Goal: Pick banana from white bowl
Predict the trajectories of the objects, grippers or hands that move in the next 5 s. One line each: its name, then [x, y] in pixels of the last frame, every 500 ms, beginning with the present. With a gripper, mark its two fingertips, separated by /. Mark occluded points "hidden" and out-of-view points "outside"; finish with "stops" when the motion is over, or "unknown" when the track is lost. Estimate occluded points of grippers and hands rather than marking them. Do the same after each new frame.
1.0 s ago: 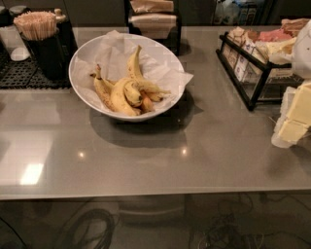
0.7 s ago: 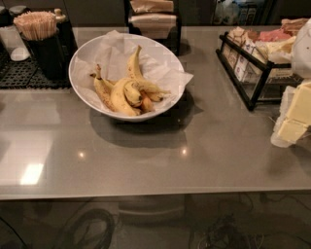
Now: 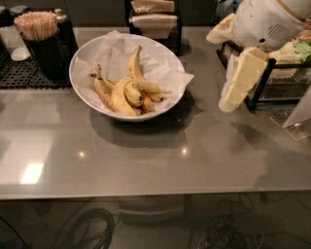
robot gripper: [225, 108]/[208, 38] [205, 101]/[190, 37] [186, 94]/[171, 35] [172, 89]/[159, 35] [169, 88]/[158, 39] [163, 89]/[153, 42] [152, 89]/[141, 48] [149, 94]/[138, 60] [155, 102]/[145, 73] [153, 100]/[147, 78] [152, 98]/[150, 83]

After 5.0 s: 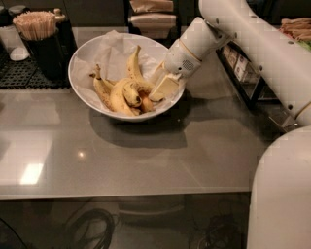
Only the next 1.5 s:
yellow banana: [140, 89] [138, 91] [138, 89] [146, 87]
robot gripper: [152, 98]/[150, 83] [153, 94]/[151, 83] [156, 88]/[153, 76] [166, 86]/[163, 72]

